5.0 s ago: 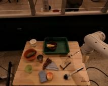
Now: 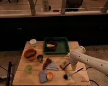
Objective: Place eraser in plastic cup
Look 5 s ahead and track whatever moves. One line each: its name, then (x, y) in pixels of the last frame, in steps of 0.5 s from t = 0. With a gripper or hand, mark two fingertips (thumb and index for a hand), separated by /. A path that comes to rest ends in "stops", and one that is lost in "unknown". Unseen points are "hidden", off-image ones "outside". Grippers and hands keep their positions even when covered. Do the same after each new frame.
human hand: outside outside outside outside outside (37, 11)/(33, 11) (36, 12)/(33, 12) (42, 12)/(39, 12) (46, 11)/(45, 12) (51, 11)/(51, 11) (55, 11)/(58, 11)
robot's right gripper: (73, 70)/(66, 60) (73, 70)/(66, 60) (73, 69)/(65, 60) (72, 69)/(65, 60) (72, 69)/(65, 60) (73, 69)/(65, 60) (71, 68)/(64, 59) (69, 68)/(63, 61) (67, 66)/(65, 64) (67, 65)/(66, 64) (68, 62)/(67, 62)

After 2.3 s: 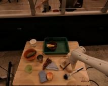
whiteboard eraser: (65, 65) (65, 65) (65, 65) (65, 64) (66, 64) (66, 63) (64, 63) (61, 63) (58, 63) (54, 62) (51, 62)
human hand: (39, 9)/(36, 10) (33, 13)/(30, 12) (40, 12)/(37, 12) (44, 11)/(43, 12) (49, 11)/(49, 12) (53, 11)/(55, 11) (55, 11)/(57, 11) (55, 11)/(57, 11) stops
robot's right gripper: (72, 69)/(65, 60) (73, 69)/(65, 60) (70, 68)/(63, 60) (68, 67)/(64, 63) (67, 65)/(66, 65) (67, 64)/(67, 63) (68, 61)/(67, 60) (64, 61)/(63, 61) (60, 62)/(59, 61) (57, 61)/(56, 61) (54, 60)/(53, 60)

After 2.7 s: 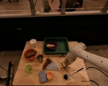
whiteboard eraser: (66, 63) (63, 63) (59, 63) (56, 63) (53, 62) (50, 62) (46, 62) (43, 62) (40, 62) (37, 61) (33, 61)
human hand: (55, 11)/(58, 11) (55, 11)/(57, 11) (55, 11)/(57, 11) (55, 11)/(57, 11) (54, 11)/(57, 12) (54, 11)/(56, 12) (54, 11)/(56, 12) (54, 11)/(56, 12) stops
robot's right gripper: (68, 62)/(67, 62) (66, 62)/(65, 61) (63, 62)/(62, 61) (59, 61)/(58, 61) (55, 61)/(54, 61) (52, 60)/(51, 60) (48, 60)/(47, 59) (45, 59)/(45, 58) (42, 58)/(41, 58) (38, 59)/(37, 58) (34, 59)/(33, 59)

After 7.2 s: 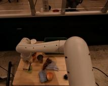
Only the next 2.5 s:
whiteboard eraser: (27, 66) (27, 68) (28, 69) stops
robot's right gripper: (28, 64)/(27, 64) (28, 66)/(27, 66) (28, 67)/(27, 67) (31, 68)/(24, 68) (34, 67)/(21, 67) (34, 67)/(21, 67)

